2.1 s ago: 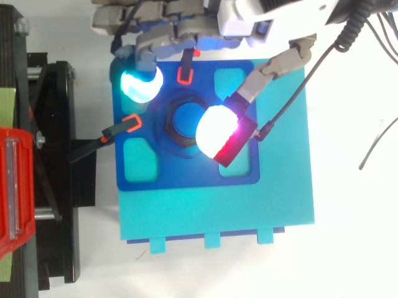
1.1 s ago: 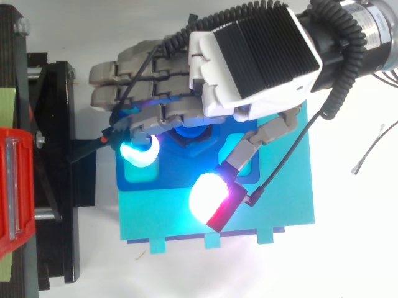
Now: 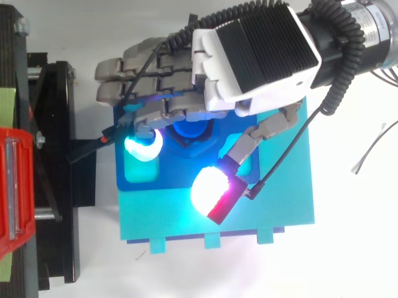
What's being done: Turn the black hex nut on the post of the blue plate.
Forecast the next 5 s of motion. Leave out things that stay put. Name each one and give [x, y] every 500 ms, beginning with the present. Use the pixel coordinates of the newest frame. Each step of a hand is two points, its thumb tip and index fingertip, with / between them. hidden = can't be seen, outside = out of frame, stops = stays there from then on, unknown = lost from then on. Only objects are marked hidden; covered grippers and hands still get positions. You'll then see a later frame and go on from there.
five-fingered robot hand: [205, 203]/[144, 149] [207, 199]/[145, 146] [207, 192]/[146, 139] [209, 185]/[147, 134] [212, 179]/[149, 129] [213, 173]/[149, 124] [216, 165]/[152, 116] [219, 155]/[154, 107] [218, 160]/[153, 111] [212, 189]/[141, 136] [206, 207]/[135, 152]

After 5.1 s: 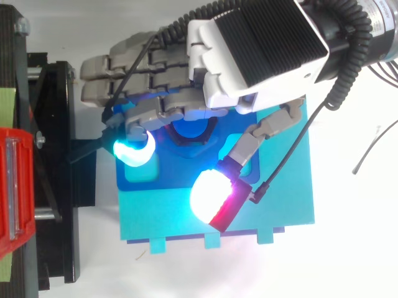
five-fingered robot hand: [205, 210]/[134, 155] [209, 206]/[140, 153] [207, 196]/[141, 146] [205, 185]/[143, 139] [208, 179]/[144, 135] [218, 186]/[143, 132] [226, 192]/[144, 127] [228, 187]/[146, 121] [227, 176]/[147, 113] [227, 168]/[149, 104] [224, 173]/[144, 113]

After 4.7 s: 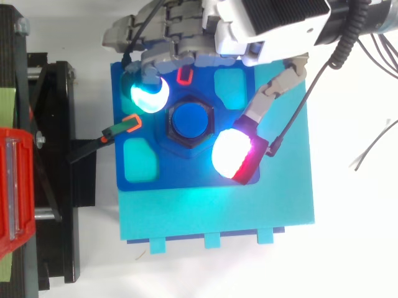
five-fingered robot hand: [228, 166]/[150, 101] [221, 178]/[140, 121] [216, 187]/[132, 138] [212, 182]/[134, 143] [209, 178]/[136, 147] [208, 175]/[136, 143] [206, 173]/[134, 139] [206, 173]/[135, 136] [206, 171]/[137, 132] [208, 168]/[139, 128] [210, 164]/[143, 124]

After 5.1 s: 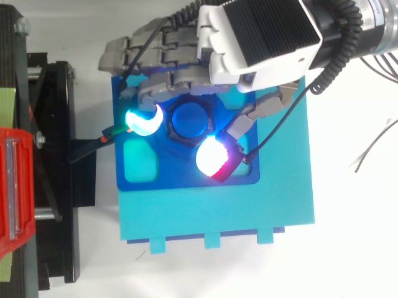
five-fingered robot hand: [210, 163]/[144, 124] [211, 163]/[144, 124] [211, 168]/[138, 125] [220, 174]/[134, 121] [243, 170]/[148, 108] [287, 172]/[197, 109] [337, 175]/[255, 114] [363, 173]/[279, 118] [367, 170]/[280, 120] [365, 170]/[280, 120] [361, 169]/[280, 120]

